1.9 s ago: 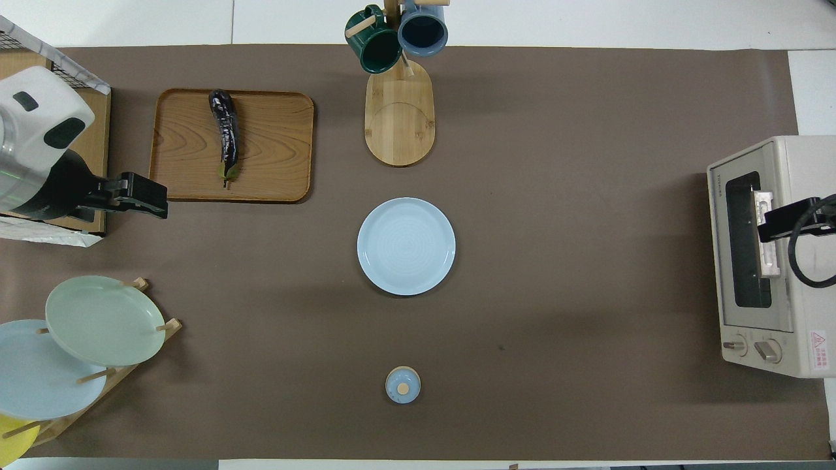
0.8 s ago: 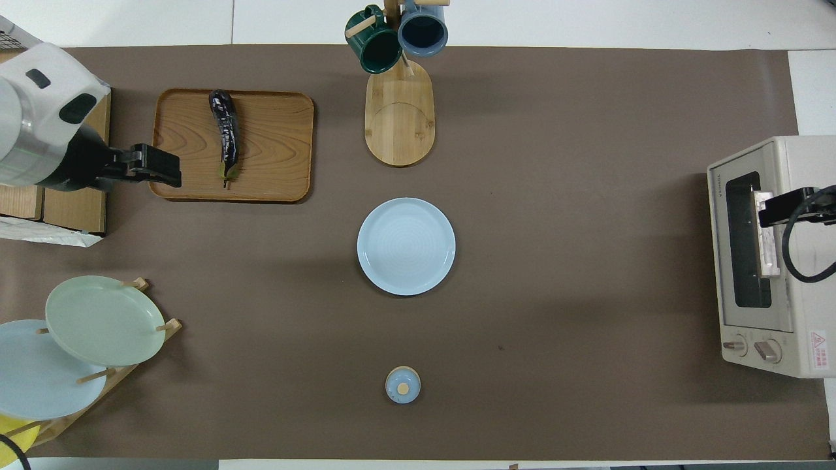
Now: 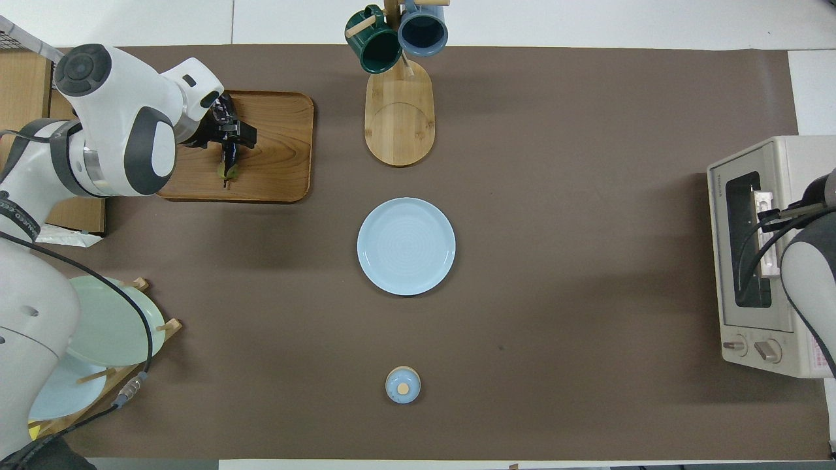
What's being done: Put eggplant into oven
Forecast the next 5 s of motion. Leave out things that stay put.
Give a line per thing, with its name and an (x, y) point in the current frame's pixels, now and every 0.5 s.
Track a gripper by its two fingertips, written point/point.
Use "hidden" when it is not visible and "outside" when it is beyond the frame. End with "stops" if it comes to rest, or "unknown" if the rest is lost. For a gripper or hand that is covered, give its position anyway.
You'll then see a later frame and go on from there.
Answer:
dark purple eggplant: (226, 133) (226, 133) (226, 134) (228, 137) (254, 160) (378, 230) (411, 251) (414, 254) (415, 255) (415, 255) hidden
oven door with glass window: (750, 238) (749, 238) (741, 238) (718, 239) (685, 244) (677, 245) stops
robot's left gripper: (247, 140)/(204, 141) (247, 147)/(204, 141) (249, 153)/(214, 148) (234, 144)/(220, 143) (262, 177)/(246, 177) (401, 245)/(385, 246) (425, 269)/(409, 269) (426, 273)/(411, 273) (424, 260)/(387, 262) (288, 179)/(233, 183) (220, 191)/(157, 191)
robot's right gripper: (782, 222)/(781, 222) (774, 220)/(773, 220) (761, 218)/(761, 219) (679, 222)/(679, 222) (635, 227)/(635, 227) (625, 230)/(624, 230) (607, 226)/(607, 226) (614, 229)/(599, 230) (650, 224)/(621, 226) (593, 216)/(550, 222) (445, 224)/(395, 229)

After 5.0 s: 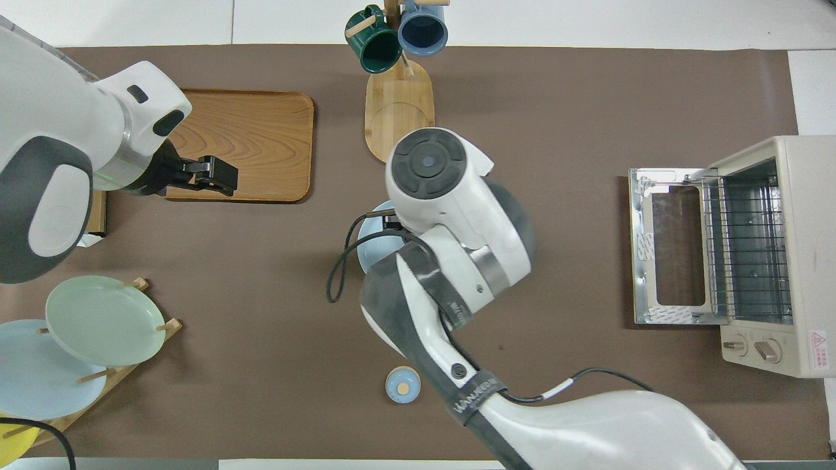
dark purple eggplant: hidden (415, 255) (415, 255) (414, 260) (480, 245) (623, 226) hidden hidden hidden hidden (745, 245)
light blue plate: (406, 245) (406, 245) (406, 245) (408, 251) (458, 236) (597, 238) hidden (756, 242) (750, 243) hidden (746, 245)
robot's left gripper: (220, 191)/(157, 191) (207, 217)/(142, 217) (179, 223)/(111, 225) (184, 222)/(117, 224) (183, 222)/(116, 224) (175, 226)/(108, 228) (176, 226)/(108, 228) (176, 226)/(108, 228) (175, 225)/(107, 228) (163, 223)/(96, 227) (149, 222)/(81, 226)
robot's right gripper: (445, 224)/(395, 229) (392, 243)/(343, 250) (381, 259)/(348, 265) (367, 259)/(364, 260) (418, 241)/(417, 242) (569, 243)/(568, 243) (668, 246)/(667, 246) (712, 251)/(711, 251) (717, 252)/(695, 256) (642, 232)/(637, 233) (603, 245)/(603, 245)

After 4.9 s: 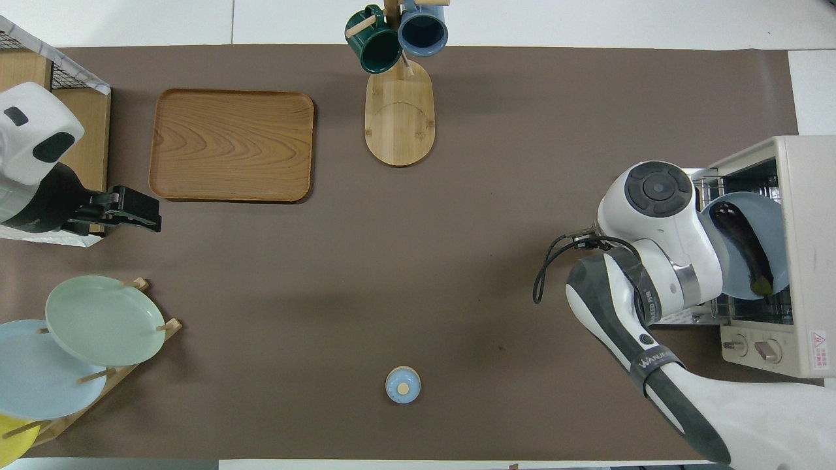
light blue plate: (746, 245) (746, 245) (746, 245) (747, 245) (753, 244) hidden hidden (788, 244) stops
oven door with glass window: (677, 245) (677, 245) (679, 245) (682, 244) (689, 243) (716, 239) (744, 238) stops
robot's right gripper: (603, 244)/(602, 244) (621, 242)/(621, 242) (626, 241)/(626, 241) (626, 241)/(626, 241) (628, 240)/(628, 240) (693, 232)/(693, 232) (776, 231)/(776, 231) (800, 216)/(792, 217) (801, 211)/(753, 222) (805, 209)/(736, 223) (814, 210)/(743, 220)

